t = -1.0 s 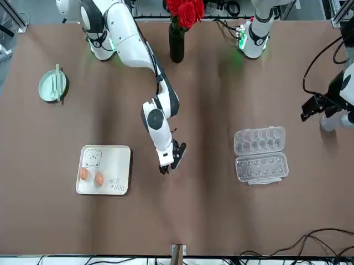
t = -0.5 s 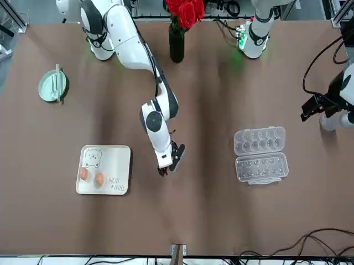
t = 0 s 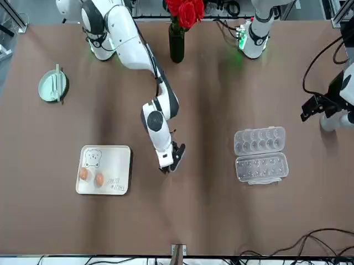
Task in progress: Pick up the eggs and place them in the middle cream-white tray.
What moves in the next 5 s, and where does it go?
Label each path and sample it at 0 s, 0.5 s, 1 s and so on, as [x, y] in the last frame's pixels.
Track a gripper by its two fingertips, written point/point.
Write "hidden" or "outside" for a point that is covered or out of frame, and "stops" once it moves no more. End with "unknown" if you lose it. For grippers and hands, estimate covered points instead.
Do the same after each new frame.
brown egg: hidden hidden hidden hidden hidden [137, 172] [121, 173] [117, 173] stops
left gripper: [164, 173]/[167, 162] [164, 173]/[167, 162] [163, 174]/[165, 163] [159, 175]/[162, 164] [150, 176]/[152, 165] [137, 178]/[137, 167] [122, 179]/[121, 168] [118, 179]/[117, 168] stops

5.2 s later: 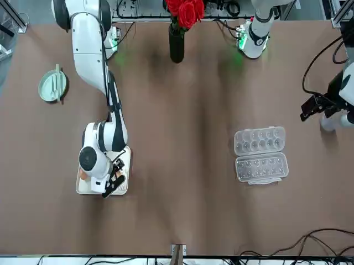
left gripper: [117, 181]/[115, 165] [117, 182]/[115, 165] [117, 182]/[115, 165] [117, 182]/[115, 165] [117, 181]/[116, 163] [118, 179]/[117, 162] [113, 173]/[113, 156] [85, 154]/[87, 144] [62, 142]/[61, 130] [46, 127]/[45, 116] [30, 112]/[30, 103]

